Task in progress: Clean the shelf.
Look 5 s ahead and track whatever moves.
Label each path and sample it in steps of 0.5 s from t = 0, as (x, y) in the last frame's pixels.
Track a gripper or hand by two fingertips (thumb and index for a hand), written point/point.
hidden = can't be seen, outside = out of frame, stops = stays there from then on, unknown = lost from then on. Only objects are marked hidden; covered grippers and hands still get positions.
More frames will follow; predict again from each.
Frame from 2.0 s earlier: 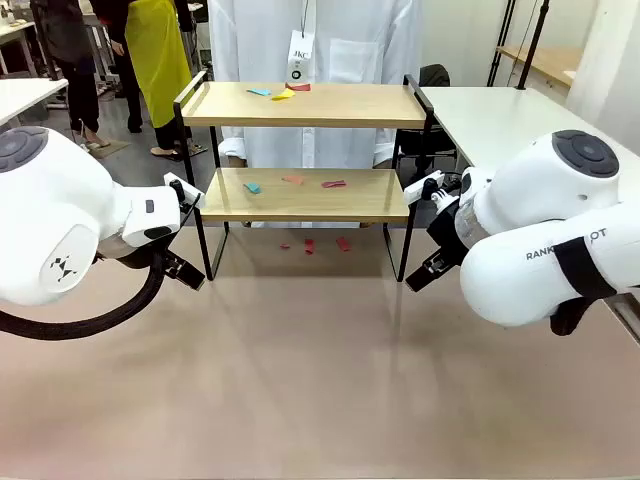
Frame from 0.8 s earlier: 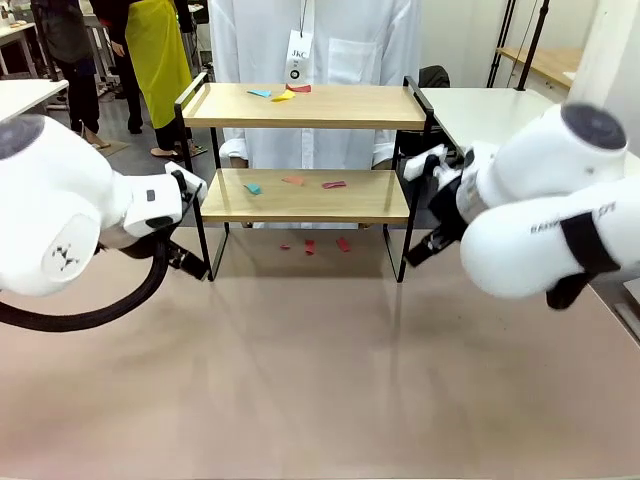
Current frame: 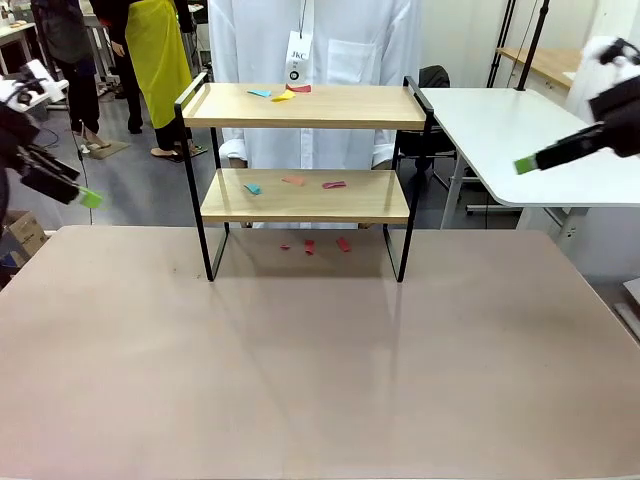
turquoise microfiber duster: hidden hidden hidden hidden hidden hidden hidden hidden hidden (242, 180) (199, 147)
hand on the left: (251, 206)/(248, 225) (251, 206)/(248, 225) (251, 206)/(248, 225) (251, 206)/(248, 225) (252, 206)/(249, 225) (252, 206)/(249, 225) (252, 206)/(249, 225) (252, 206)/(249, 225) (249, 204)/(245, 222) (228, 188)/(218, 200) (182, 149)/(168, 158)
robot's left gripper: (95, 204)/(77, 178) (92, 213)/(84, 186) (85, 210)/(75, 184) (85, 199)/(82, 176) (82, 204)/(84, 180) (86, 201)/(88, 177) (92, 199)/(95, 175) (87, 195)/(91, 170) stops
robot's right gripper: (551, 157)/(522, 168) (570, 181)/(551, 197) (574, 181)/(554, 195) (585, 178)/(575, 194) (577, 188)/(573, 203) (585, 178)/(581, 194) (588, 178)/(585, 193) (591, 168)/(589, 184) stops

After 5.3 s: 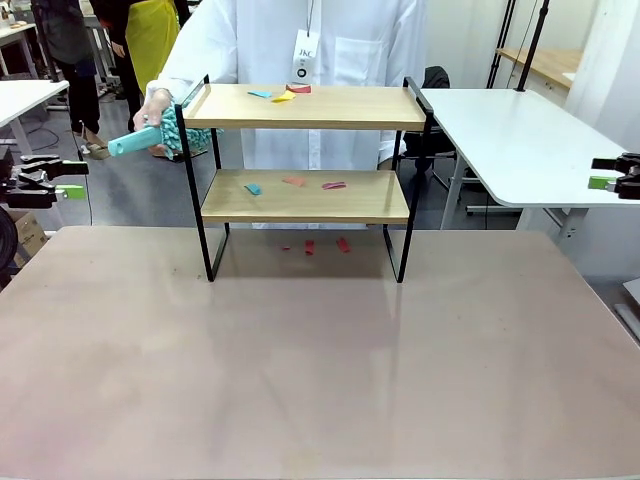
turquoise microfiber duster: (174, 128) (179, 129) (176, 129) (173, 129) (170, 129) (168, 129) (166, 130) stops
hand on the left: (154, 125)/(138, 132) (158, 126)/(142, 132) (155, 126)/(139, 133) (152, 127)/(136, 134) (149, 127)/(133, 135) (146, 128)/(130, 135) (143, 128)/(129, 136) (142, 129)/(128, 138) (140, 130)/(127, 138) stops
robot's left gripper: (86, 192)/(89, 168) (86, 192)/(89, 168) (86, 192)/(89, 168) (80, 173)/(82, 149) (74, 99)/(60, 80) (107, 92)/(71, 70) (113, 100)/(71, 76) (117, 109)/(72, 86) (132, 151)/(87, 133) (131, 162)/(87, 148) (132, 166)/(105, 158)

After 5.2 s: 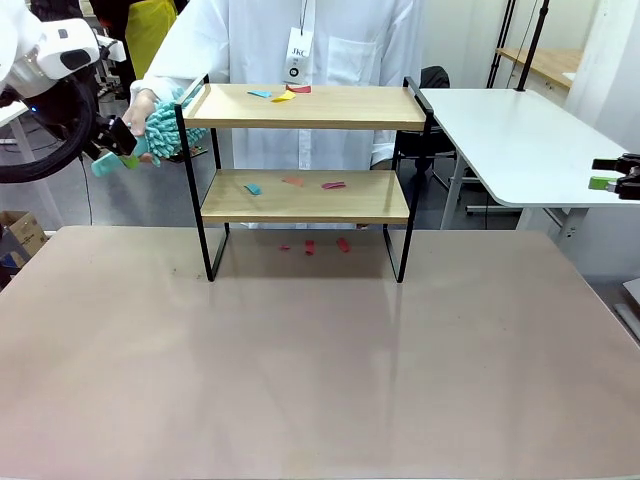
turquoise microfiber duster: (161, 131) (159, 132) (158, 133) (158, 135) (158, 136) (141, 141) (95, 179) (56, 217) (48, 238) (48, 255) (48, 272)
hand on the left: (137, 134)/(124, 139) (136, 134)/(120, 138) (133, 131)/(117, 135) (124, 126)/(109, 128) (243, 200)/(238, 217) (255, 204)/(252, 221) (254, 205)/(251, 223) (253, 206)/(249, 225) (256, 205)/(252, 223) (259, 203)/(257, 221) (263, 202)/(261, 218)
robot's left gripper: (122, 164)/(116, 162) (122, 167)/(109, 164) (117, 166)/(111, 165) (118, 168)/(112, 166) (118, 168)/(112, 166) (92, 171)/(85, 169) outside outside outside stops

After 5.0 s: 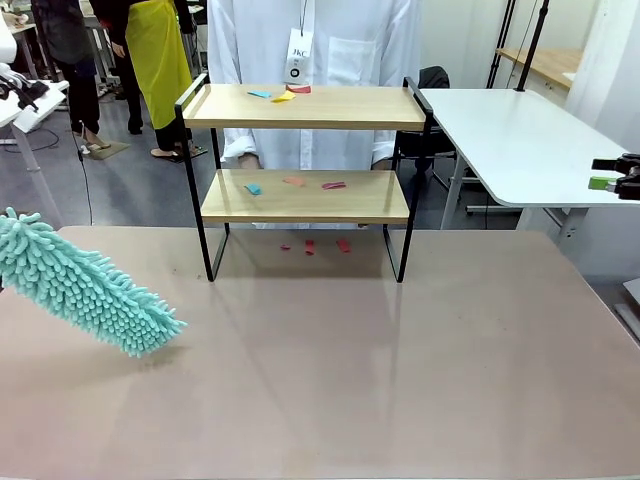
turquoise microfiber duster: (48, 272) (48, 272) (48, 272) (48, 272) (56, 275) (148, 288) (260, 303) (279, 313) (303, 301) (334, 282) (342, 282)
hand on the left: (263, 202)/(261, 218) (280, 205)/(278, 223) (292, 212)/(290, 230) (303, 219)/(301, 237) (303, 219)/(301, 238) (303, 219)/(301, 238) (284, 202)/(282, 221) (253, 206)/(249, 225) stops
hand on the right: (365, 208)/(362, 226) (370, 207)/(367, 225) (376, 205)/(374, 223) (382, 203)/(380, 222) (375, 205)/(372, 223) (367, 208)/(364, 226) stops
robot's left gripper: outside outside outside outside outside outside (132, 324)/(130, 320) (170, 345)/(167, 341) (211, 334)/(207, 331) (273, 328)/(267, 326) (300, 333)/(293, 331)

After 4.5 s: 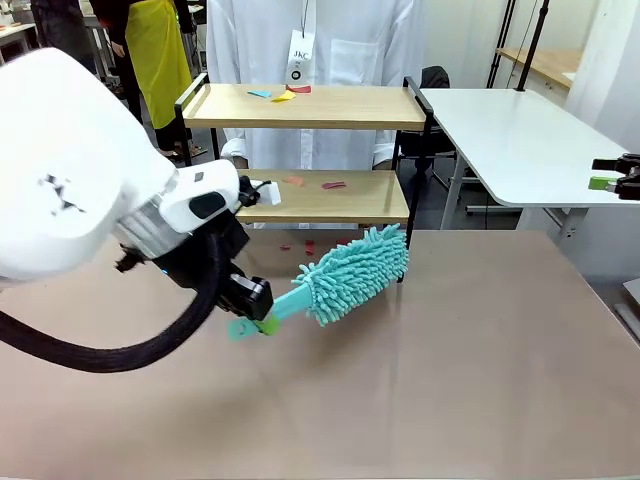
turquoise microfiber duster: (334, 282) (342, 282) (346, 276) (361, 269) (354, 262) (358, 260) (362, 259) (352, 258) (321, 258) (290, 259) (256, 255)
robot's left gripper: (273, 328)/(267, 326) (300, 333)/(293, 331) (318, 333)/(311, 333) (352, 322)/(345, 323) (346, 310)/(340, 311) (356, 302)/(350, 303) (368, 313)/(362, 314) (361, 312)/(355, 313) (343, 313)/(337, 314) (309, 310)/(303, 311) (247, 312)/(241, 313)

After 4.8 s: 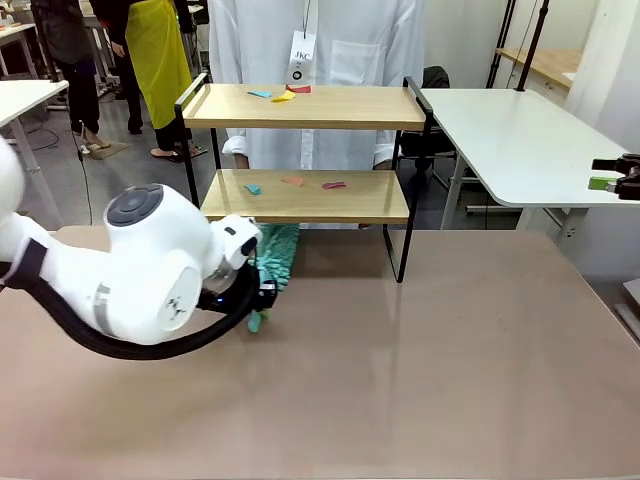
turquoise microfiber duster: (272, 259) (233, 248) (226, 252) (221, 254) (235, 253) (263, 252) (261, 268) (255, 286) (231, 310) (190, 313) (149, 315)
robot's left gripper: (271, 313)/(265, 314) (223, 299)/(217, 299) (220, 303)/(213, 303) (211, 304)/(204, 303) (218, 304)/(211, 303) (236, 294)/(230, 292) (208, 287)/(203, 285) (162, 317)/(160, 314) (108, 331)/(109, 328) (20, 289)/(21, 285) outside

